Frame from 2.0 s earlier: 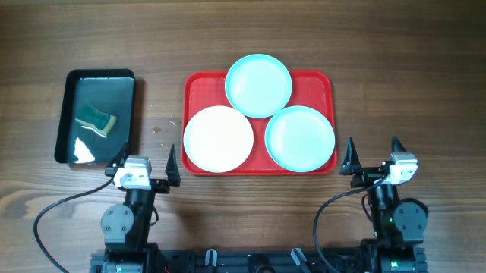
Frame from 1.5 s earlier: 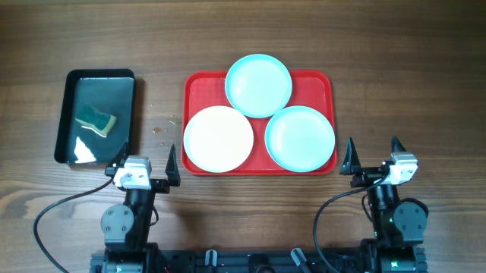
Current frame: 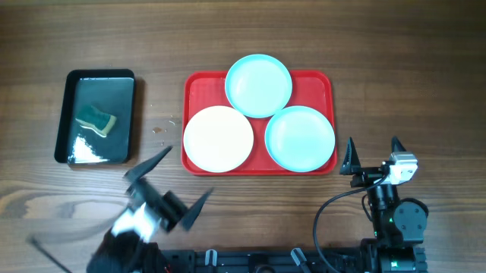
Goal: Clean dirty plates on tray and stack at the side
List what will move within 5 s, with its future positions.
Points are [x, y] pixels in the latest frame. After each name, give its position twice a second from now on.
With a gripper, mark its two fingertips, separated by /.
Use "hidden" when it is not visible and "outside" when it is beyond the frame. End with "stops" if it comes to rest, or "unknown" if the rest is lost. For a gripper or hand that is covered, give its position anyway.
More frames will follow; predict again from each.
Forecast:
robot's left gripper: [169, 149]/[208, 186] [120, 90]/[168, 97] [73, 88]/[107, 61] [77, 112]/[97, 79] [73, 122]/[94, 93] [86, 134]/[106, 107] [95, 122]/[96, 122] [94, 139]/[112, 110] [103, 125]/[109, 114] [93, 115]/[95, 111] [96, 136]/[113, 109]

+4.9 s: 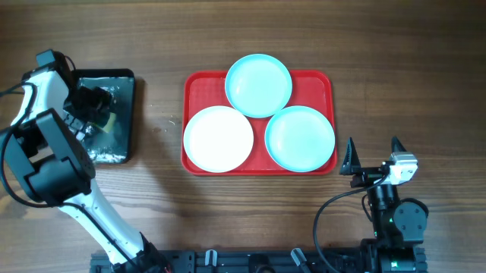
green and yellow sponge: [100, 119] [102, 118] [101, 118] [93, 105] [85, 93] [104, 113] [90, 92] [135, 102] [217, 138] [221, 140] [220, 136]
robot's left gripper: [90, 135]/[109, 107] [106, 124]/[113, 112] [88, 132]/[107, 104] [101, 119]/[101, 119] [78, 88]/[78, 88] [94, 105]/[94, 105] [103, 120]/[103, 120] [137, 84]/[138, 84] [230, 127]/[230, 127] [206, 141]/[239, 133] [149, 119]/[184, 98]

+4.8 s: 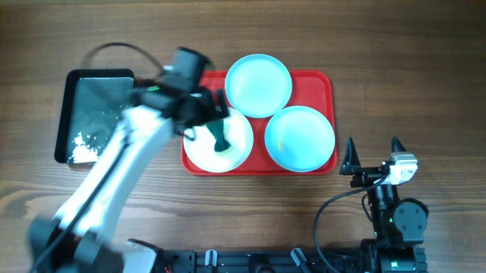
green and yellow sponge: [219, 136] [220, 136] [220, 136] [220, 136] [221, 136] [221, 136] [221, 136] [221, 137] [220, 138] [220, 139] [195, 140]
robot's left gripper: [194, 124]/[230, 112] [109, 137]/[140, 107] [109, 136]/[140, 106] [109, 134]/[140, 104] [109, 134]/[140, 104] [117, 133]/[146, 104] [191, 131]/[210, 120] [208, 138]/[219, 132] [217, 140]/[227, 135] [216, 138]/[220, 136] [186, 143]/[186, 143]
robot's right gripper: [350, 138]/[392, 137] [365, 143]/[404, 128] [322, 92]/[351, 79] [251, 102]/[286, 100] [247, 123]/[254, 122] [251, 128]/[251, 128] stops

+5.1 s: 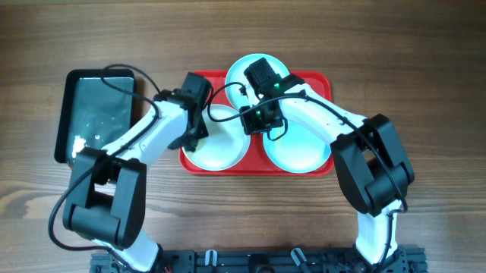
green and yellow sponge: [191, 140] [219, 134] [191, 135] hidden hidden hidden [132, 127] stops
white plate: [216, 137] [217, 138] [214, 137] [227, 109] [228, 109] [229, 108] [229, 108] [283, 105] [337, 102] [380, 99] [380, 99]
robot's left gripper: [184, 138]/[184, 138] [218, 130]/[218, 130] [185, 130]/[185, 130] [150, 104]/[151, 104] [120, 116]/[120, 116] [120, 116]/[120, 116] [121, 118]/[121, 118] [121, 118]/[121, 118] [123, 118]/[123, 118] [125, 114]/[125, 114] [125, 114]/[125, 114]
robot's right gripper: [248, 129]/[248, 129] [249, 128]/[249, 128] [247, 129]/[248, 129] [259, 94]/[260, 94] [235, 62]/[235, 62] [223, 51]/[223, 51] [244, 76]/[245, 76] [401, 54]/[401, 54] [410, 77]/[429, 88] [311, 62]/[336, 62] [282, 85]/[302, 90]

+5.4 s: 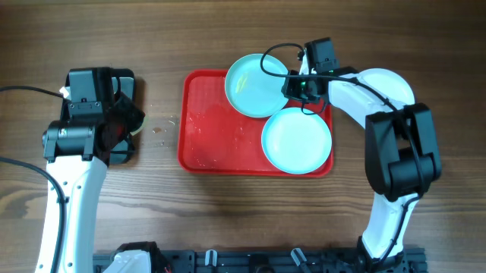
green and yellow sponge: [133, 126] [155, 126] [192, 126] [219, 128] [211, 128] [211, 127] [207, 125] [217, 118] hidden hidden hidden
mint green plate: [258, 86] [243, 96] [231, 111] [221, 124] [220, 123] [220, 123] [220, 123] [220, 123] [218, 122] [223, 104] [225, 95]
robot's left gripper: [125, 114]/[125, 114] [131, 114]/[131, 114] [194, 109]/[194, 109] [221, 123]/[221, 123] [186, 126]/[186, 126] [224, 124]/[224, 124] [184, 125]/[184, 125] [224, 113]/[224, 113] [189, 113]/[189, 113] [145, 100]/[145, 100] [121, 114]/[121, 114]
robot's right gripper: [283, 89]/[289, 91] [263, 97]/[263, 97] [252, 113]/[253, 113] [251, 115]/[251, 115] [248, 116]/[249, 116] [250, 115]/[250, 115] [248, 116]/[248, 116] [250, 114]/[251, 114] [249, 115]/[250, 115] [253, 95]/[253, 95] [252, 65]/[252, 65]

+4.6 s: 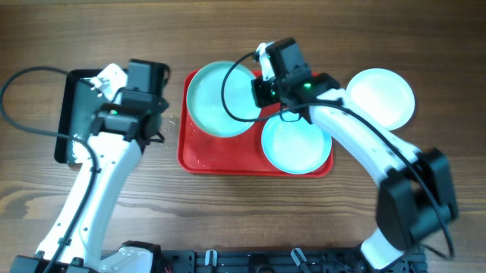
green and yellow sponge: hidden hidden [132, 125] [154, 116] [186, 111] [206, 128] hidden [110, 121] stops
mint green plate: [224, 99] [225, 94] [225, 89] [224, 110] [222, 124] [222, 121] [221, 118] [208, 88] [216, 71] [262, 77] [316, 87]
robot's left gripper: [135, 105]/[136, 105] [121, 116]/[121, 116] [122, 117]/[122, 116] [128, 115]/[128, 114] [181, 106]/[181, 106] [209, 126]/[209, 126] [168, 108]/[168, 108] [105, 112]/[105, 112] [96, 118]/[96, 118] stops
robot's right gripper: [258, 83]/[259, 83] [239, 64]/[239, 63] [218, 70]/[218, 70] [260, 77]/[260, 77] [251, 110]/[251, 110] [252, 110]/[252, 110] [250, 109]/[251, 109] [223, 59]/[224, 59] [205, 58]/[205, 58] [368, 58]/[368, 58] [428, 89]/[429, 90]

